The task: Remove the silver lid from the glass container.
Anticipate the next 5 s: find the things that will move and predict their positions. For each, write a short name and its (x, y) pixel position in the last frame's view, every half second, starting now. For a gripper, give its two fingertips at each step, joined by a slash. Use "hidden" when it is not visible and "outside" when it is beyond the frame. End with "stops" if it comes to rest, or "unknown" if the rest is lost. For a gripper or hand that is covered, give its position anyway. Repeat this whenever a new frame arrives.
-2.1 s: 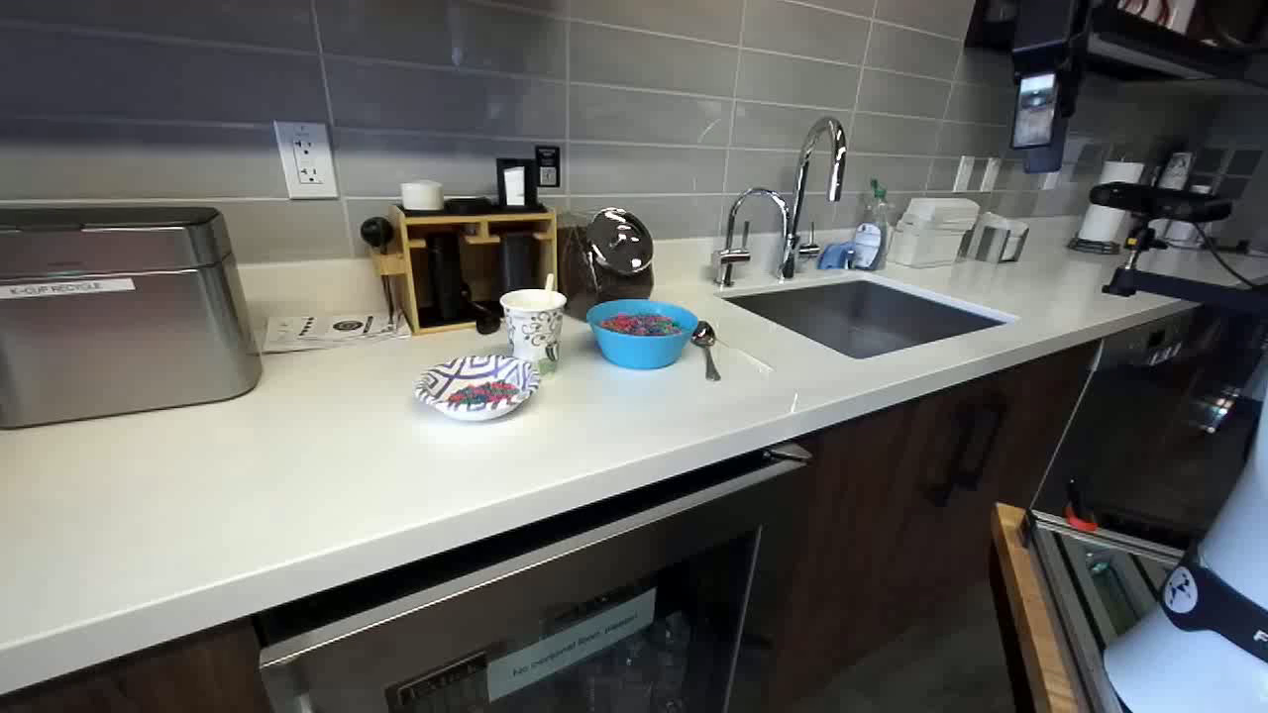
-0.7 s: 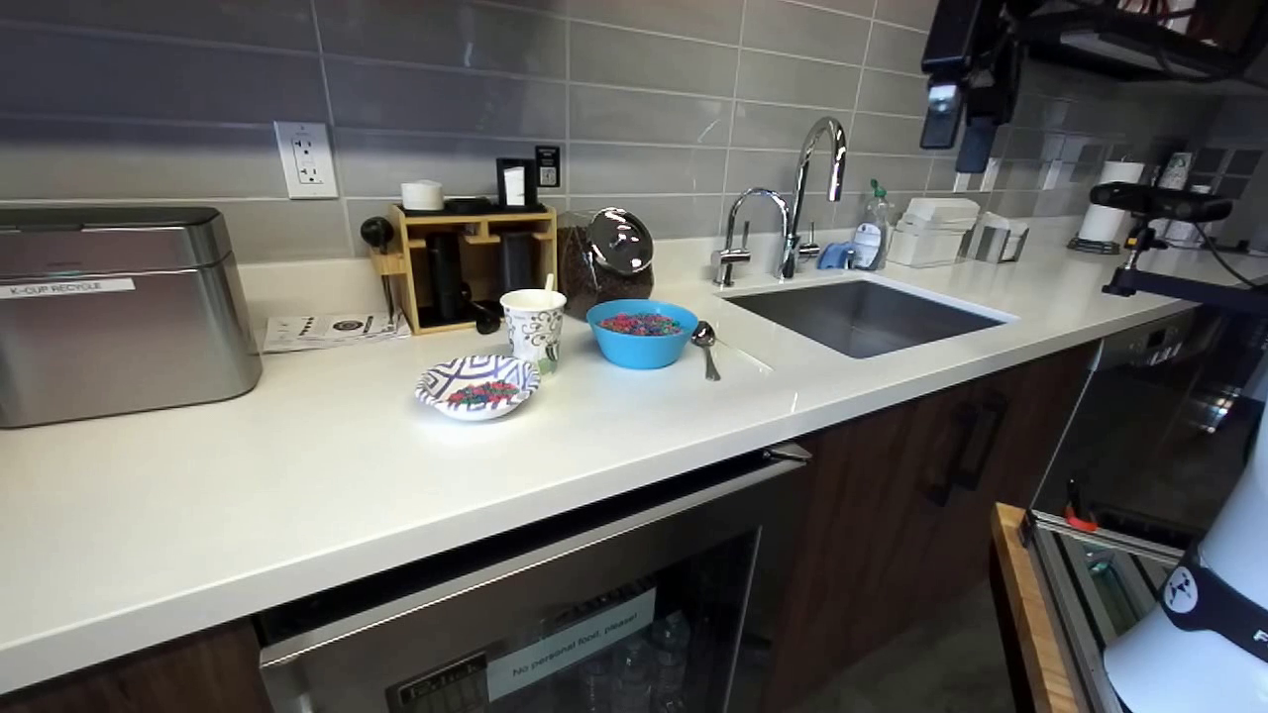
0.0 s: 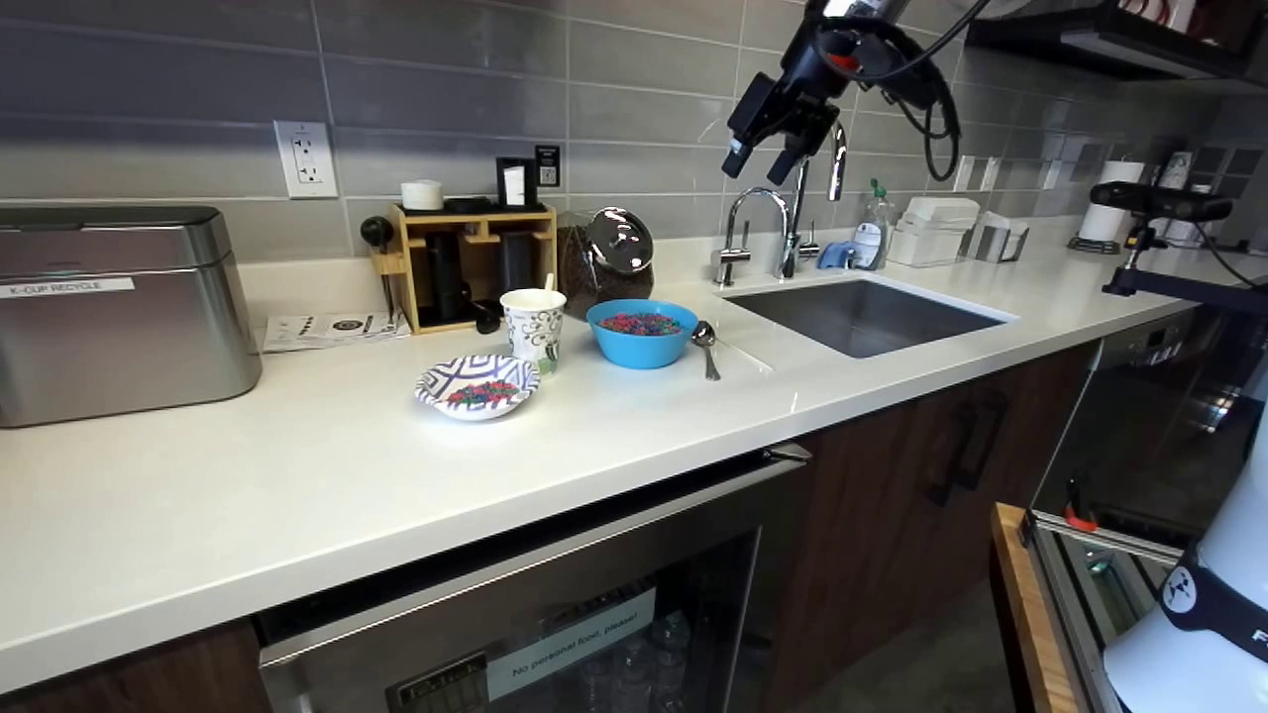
gripper: (773, 182)/(732, 176) (741, 168)/(700, 162) (729, 169)/(687, 162) (722, 179)/(680, 173) (694, 205)/(652, 201) (671, 211)/(630, 210) (662, 223)/(621, 224) (657, 225)/(617, 228) (643, 232)/(618, 234) stops

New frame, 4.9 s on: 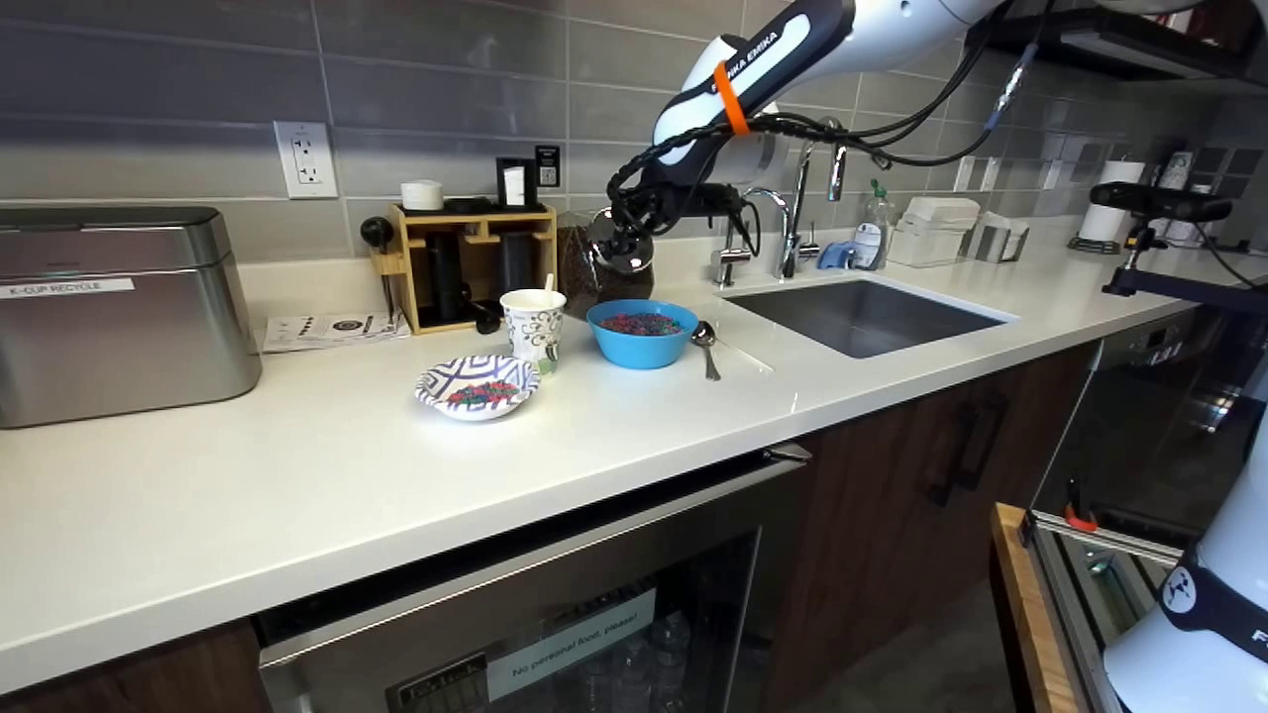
round silver lid: (620, 242) (620, 241) (621, 240) (624, 238) (626, 220) (656, 238) (673, 252) (660, 273) (666, 282) (701, 263) (728, 258)
gripper: (641, 236)/(617, 238) (637, 235)/(618, 237) (637, 234)/(617, 235) (638, 231)/(618, 233) (644, 211)/(624, 213) (672, 226)/(651, 228) (696, 236)/(674, 237) (674, 259)/(652, 258) (677, 269)/(654, 270) (719, 250)/(695, 250) (746, 243)/(722, 241)

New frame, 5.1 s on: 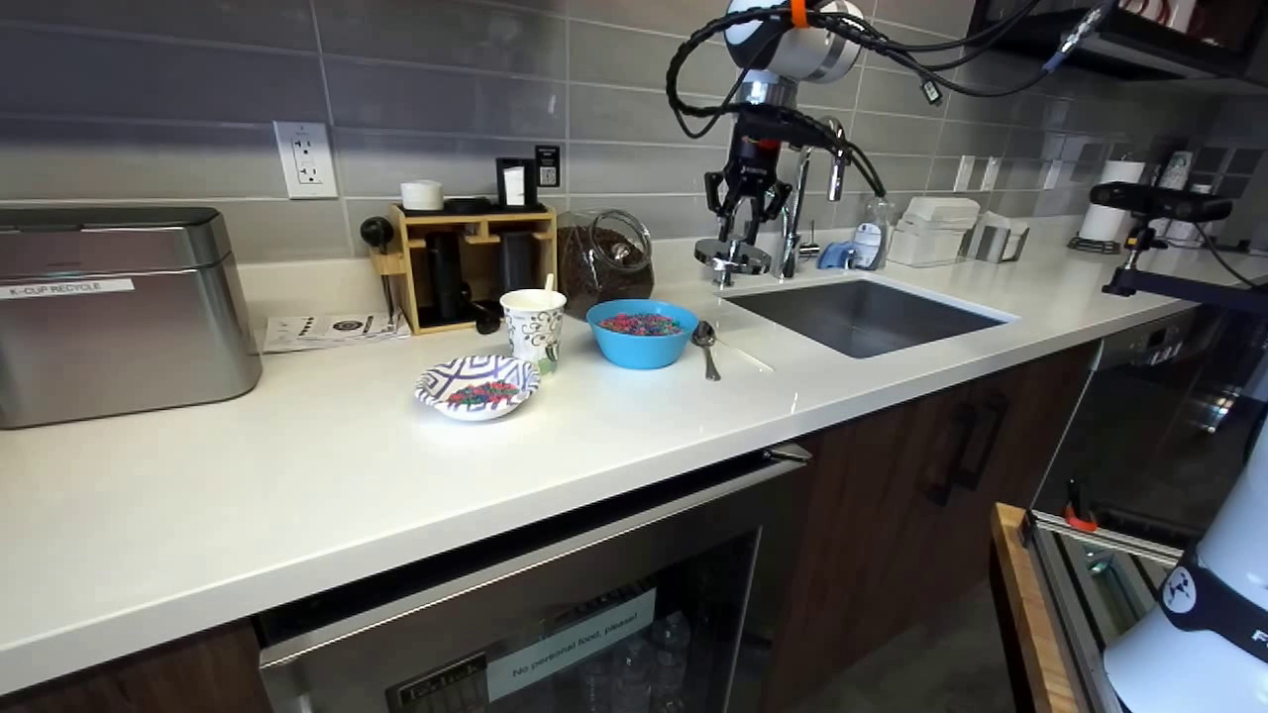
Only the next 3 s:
round silver lid: (731, 257) (748, 282) (754, 314) (753, 329) stops
gripper: (749, 244)/(725, 241) (769, 268)/(745, 265) (772, 303)/(749, 299) (769, 316)/(746, 313) (767, 317)/(741, 313) (766, 294)/(721, 288) (759, 230)/(717, 231)

